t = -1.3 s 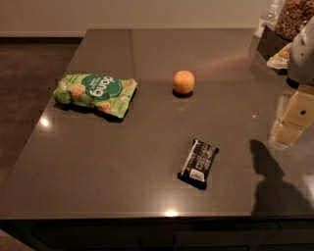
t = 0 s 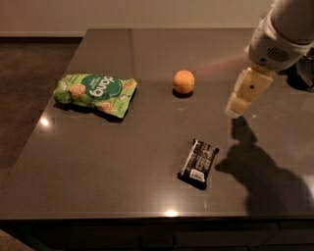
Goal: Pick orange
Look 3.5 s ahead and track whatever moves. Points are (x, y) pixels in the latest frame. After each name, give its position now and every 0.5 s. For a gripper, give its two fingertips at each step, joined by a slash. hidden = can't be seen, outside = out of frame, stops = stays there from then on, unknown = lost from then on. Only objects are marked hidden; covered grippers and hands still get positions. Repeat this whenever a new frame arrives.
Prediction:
orange: (184, 82) (184, 82) (184, 82) (184, 82) (184, 82) (184, 80) (180, 74) (173, 66)
robot gripper: (232, 115)/(232, 99) (208, 105)/(210, 91) (184, 95)/(187, 82) (180, 94)/(183, 81) (178, 94)/(182, 80) (179, 90)/(182, 79) (177, 84)/(178, 74) (171, 76)/(171, 65)

